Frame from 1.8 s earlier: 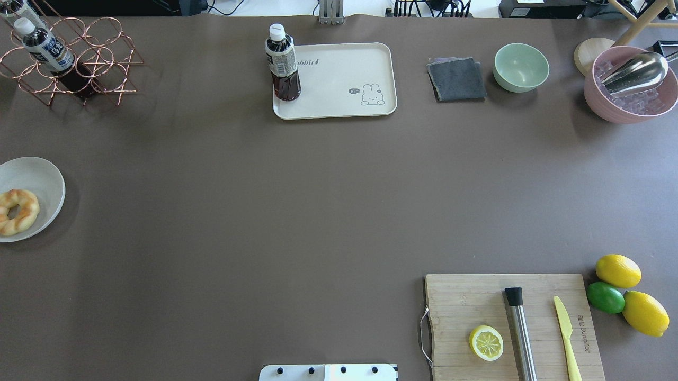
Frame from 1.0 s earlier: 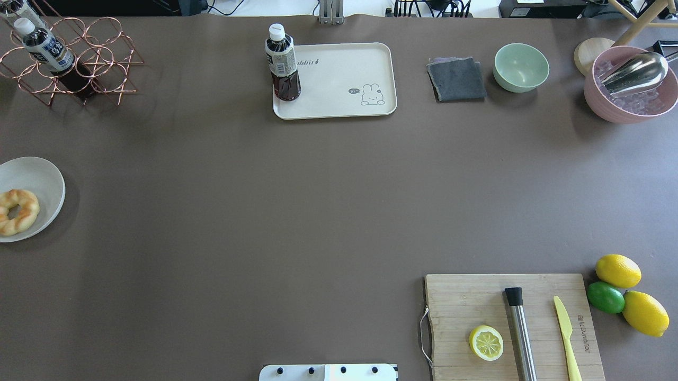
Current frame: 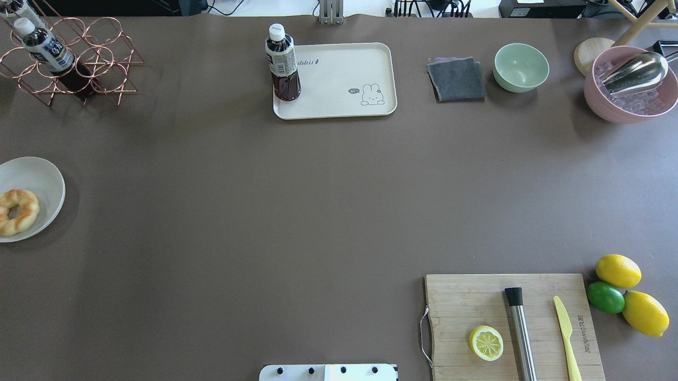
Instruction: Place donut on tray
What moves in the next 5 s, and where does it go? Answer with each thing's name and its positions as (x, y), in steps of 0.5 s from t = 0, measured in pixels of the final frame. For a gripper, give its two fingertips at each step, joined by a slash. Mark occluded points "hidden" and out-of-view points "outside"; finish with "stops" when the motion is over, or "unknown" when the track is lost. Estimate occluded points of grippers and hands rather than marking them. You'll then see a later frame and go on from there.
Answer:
white round plate: (18, 199) (18, 199) (18, 199) (18, 199) (18, 199) (18, 199) (18, 199) (18, 199) (17, 201) (19, 202) (45, 191)
golden twisted donut: (14, 212) (14, 212) (14, 212) (14, 212) (14, 212) (14, 212) (14, 212) (14, 212) (12, 213) (12, 215) (36, 205)
robot's left gripper: outside outside outside outside outside outside outside outside outside outside (9, 177)/(11, 177)

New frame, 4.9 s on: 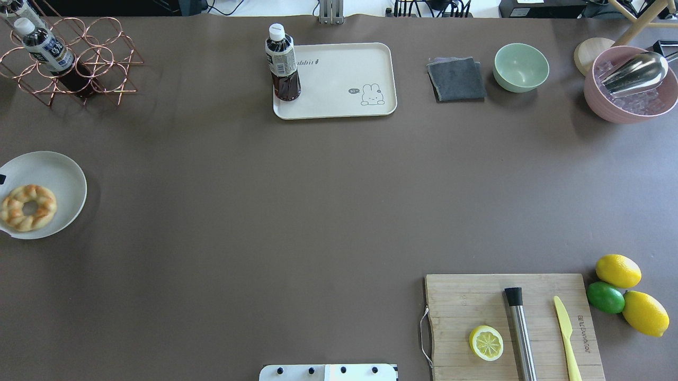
white round plate: (38, 195) (89, 167) (155, 162) (230, 170) (306, 185) (384, 203) (443, 216) stops
golden twisted donut: (29, 208) (83, 181) (151, 177) (225, 185) (302, 199) (379, 215) (438, 226) stops
robot's left gripper: (4, 181)/(6, 182) (51, 154)/(52, 154) (114, 157)/(115, 156) (186, 170)/(188, 170) (277, 192)/(278, 191) (356, 221)/(358, 220) (396, 225)/(398, 225) stops
robot's right gripper: outside outside outside (658, 172)/outside (626, 173)/(655, 160) (563, 181)/(595, 174) (496, 194)/(531, 193) (478, 203)/(515, 206) (477, 213)/(511, 217) (490, 222)/(495, 222) (490, 222)/(492, 222)

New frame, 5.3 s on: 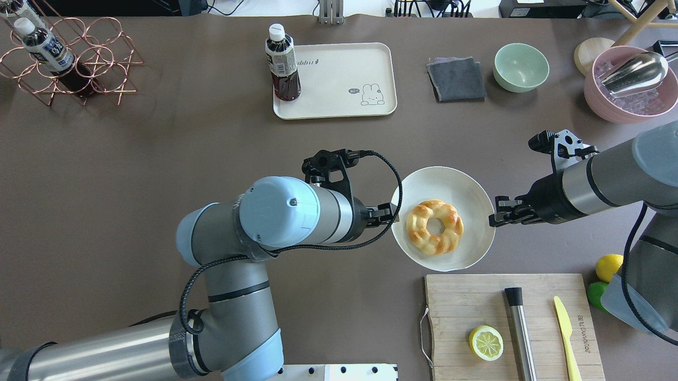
white round plate: (444, 218) (422, 179) (401, 140) (377, 98) (355, 71) (346, 65) (344, 71) stops
golden twisted donut: (434, 228) (413, 188) (393, 148) (369, 105) (349, 78) (338, 72) (335, 76) stops
robot's left gripper: (360, 226)/(390, 221) (281, 207)/(322, 204) (215, 188)/(252, 189) (177, 175)/(212, 179) (173, 173)/(208, 177) (172, 169)/(207, 172) (167, 164)/(203, 167) (130, 159)/(165, 164) (10, 129)/(42, 138) outside outside
robot's right gripper: (490, 222)/(492, 222) (492, 218)/(493, 218) (464, 173)/(466, 174) (421, 117)/(423, 117) (393, 84)/(394, 85) (380, 78)/(381, 79) (359, 65)/(378, 73) (397, 73)/(438, 81) (503, 92)/(547, 92) (664, 138)/outside outside

